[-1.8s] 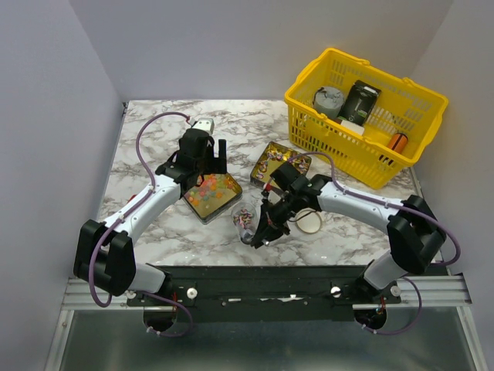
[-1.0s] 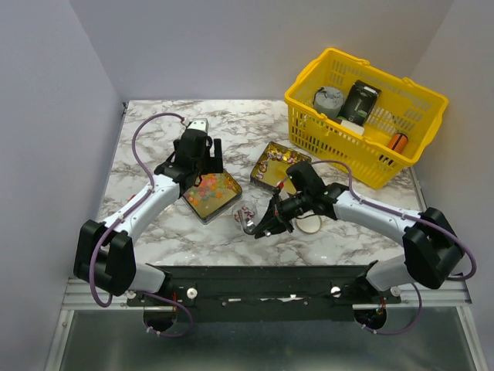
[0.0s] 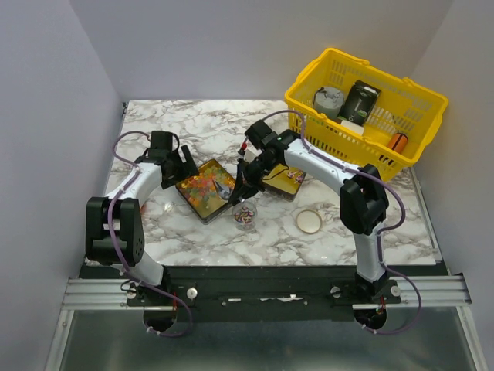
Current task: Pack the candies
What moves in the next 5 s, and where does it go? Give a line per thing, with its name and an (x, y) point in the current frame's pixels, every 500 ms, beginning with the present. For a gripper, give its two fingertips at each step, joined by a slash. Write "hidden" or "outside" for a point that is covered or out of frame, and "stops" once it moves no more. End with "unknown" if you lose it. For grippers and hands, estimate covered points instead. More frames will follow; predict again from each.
gold tin of colorful gummy candies: (208, 190) (220, 192) (234, 195) (241, 199) (242, 200) (244, 199) (247, 198) (248, 197) stops
gold tin of swirl lollipops: (279, 175) (279, 175) (280, 172) (281, 169) (282, 169) (283, 166) (285, 163) (286, 162) stops
small clear jar: (245, 215) (251, 219) (263, 226) (272, 230) (273, 230) (275, 231) stops
metal scoop: (226, 192) (229, 200) (238, 210) (249, 220) (249, 216) (249, 211) (247, 206) (244, 198) (245, 192) (246, 191) (247, 189)
robot's left gripper: (177, 183)/(197, 173) (193, 187)/(208, 182) (212, 198)/(227, 197) (212, 196)/(228, 196) (215, 198)/(223, 198) (220, 198)/(221, 198) (224, 200)/(224, 200) stops
robot's right gripper: (231, 205)/(231, 205) (234, 211)/(234, 211) (243, 222)/(243, 222) (256, 230)/(256, 230) (256, 227)/(256, 227) (254, 226)/(254, 226) (253, 221)/(253, 221) (249, 216)/(249, 216) (250, 209)/(250, 209) (254, 208)/(254, 208) (259, 208)/(259, 208)

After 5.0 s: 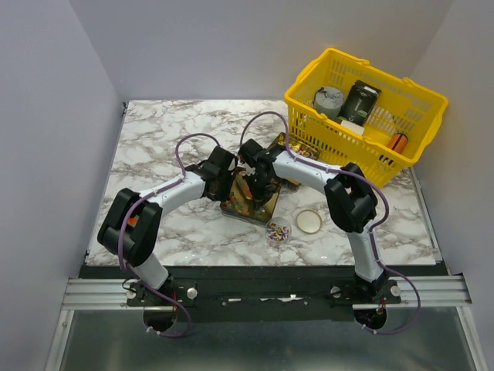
metal scoop: (247, 189) (252, 186) (257, 181) (262, 170) (277, 179) (288, 207) (287, 231) (283, 242) stops
robot's left gripper: (226, 199)/(226, 199) (223, 193)/(232, 194) (216, 183)/(239, 186) (207, 176)/(232, 179) (204, 173)/(229, 175) (205, 172)/(230, 174) (205, 174)/(229, 176) stops
robot's right gripper: (259, 208)/(259, 208) (265, 206)/(265, 206) (266, 198)/(266, 198) (269, 192)/(269, 192) (283, 199)/(283, 199) (299, 231)/(299, 231) (299, 257)/(299, 257) (294, 270)/(294, 270) (289, 267)/(289, 267) (288, 262)/(288, 262) (286, 259)/(286, 259)

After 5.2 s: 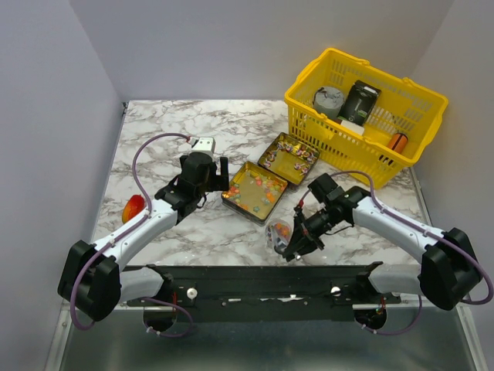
metal scoop: (281, 243) (281, 202) (278, 192) (276, 178) (275, 180) (275, 181) (277, 189) (270, 197) (260, 203) (255, 207) (256, 209)
robot's left gripper: (201, 174)/(226, 175) (213, 158)/(238, 161) (247, 162)/(265, 168) (257, 177)/(270, 182) (243, 166)/(263, 174) (250, 163)/(268, 170) (255, 169)/(270, 174) (241, 169)/(262, 176) (217, 184)/(240, 188) (214, 192)/(236, 195) (218, 200)/(231, 201)
robot's right gripper: (285, 257)/(285, 257) (284, 224)/(284, 224) (288, 217)/(288, 217) (283, 205)/(283, 205) (286, 202)/(286, 202) (283, 206)/(283, 206) (287, 208)/(287, 208) (281, 213)/(281, 213) (267, 218)/(267, 218) (258, 214)/(258, 214) (258, 215)/(258, 215)

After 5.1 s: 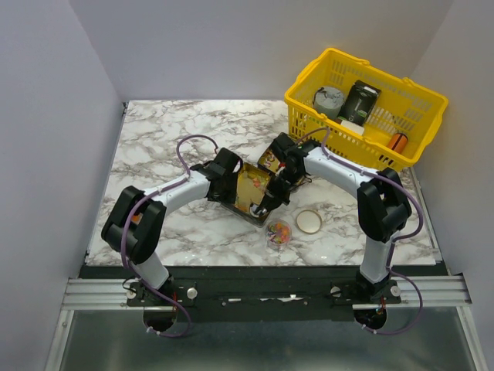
metal scoop: (256, 209) (259, 206) (262, 203) (264, 203) (266, 204) (269, 207) (271, 207) (270, 203) (268, 194) (268, 187) (269, 175)
robot's left gripper: (219, 200)/(231, 201) (222, 200)/(227, 201) (224, 200)/(227, 201) (226, 200)/(228, 200) stops
robot's right gripper: (258, 214)/(258, 214) (261, 212)/(261, 212) (261, 208)/(261, 208) (261, 211)/(261, 211) (262, 208)/(262, 208) (268, 214)/(268, 214) (272, 217)/(272, 217) (273, 216)/(273, 216) (274, 211)/(274, 211) (274, 209)/(274, 209) (276, 198)/(276, 198)

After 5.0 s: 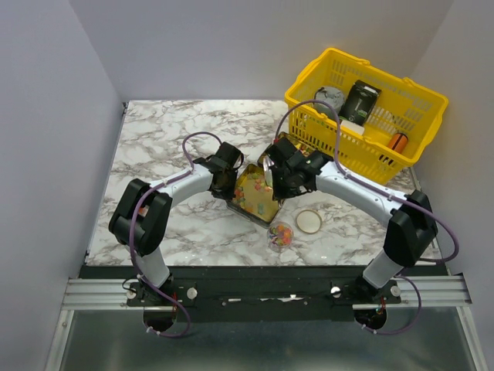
metal scoop: (269, 175) (282, 203) (281, 237) (281, 242) (279, 244) (278, 242) (275, 230) (268, 199) (267, 196) (269, 194) (267, 199)
robot's left gripper: (229, 198)/(230, 199) (225, 193)/(234, 194) (219, 186)/(234, 187) (217, 186)/(233, 188) (217, 185)/(232, 186) (216, 185)/(231, 186) (216, 185)/(231, 186) (215, 185)/(231, 186) (233, 169)/(253, 171) (253, 181)/(265, 183) (249, 182)/(262, 184)
robot's right gripper: (276, 198)/(276, 198) (288, 227)/(288, 227) (291, 259)/(291, 259) (288, 265)/(288, 265) (284, 263)/(284, 263) (283, 258)/(283, 258) (277, 242)/(277, 242) (273, 217)/(273, 217) (278, 219)/(278, 219) (279, 214)/(279, 214) (278, 213)/(278, 213)

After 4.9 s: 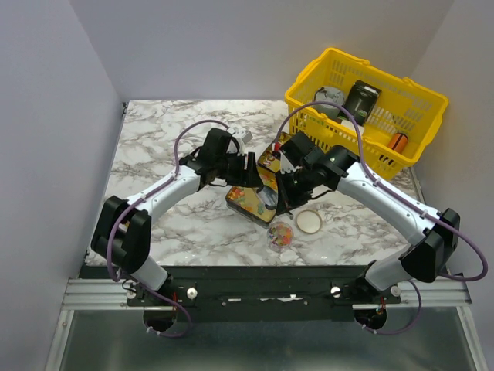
metal scoop: (269, 199) (259, 202) (266, 204) (268, 205) (267, 207) (267, 205) (267, 200) (267, 196) (267, 193) stops
robot's left gripper: (250, 182)/(262, 184) (245, 186)/(259, 187) (237, 178)/(254, 180) (224, 177)/(242, 179) (221, 188)/(239, 190) (222, 193)/(233, 195) (227, 199)/(232, 200) stops

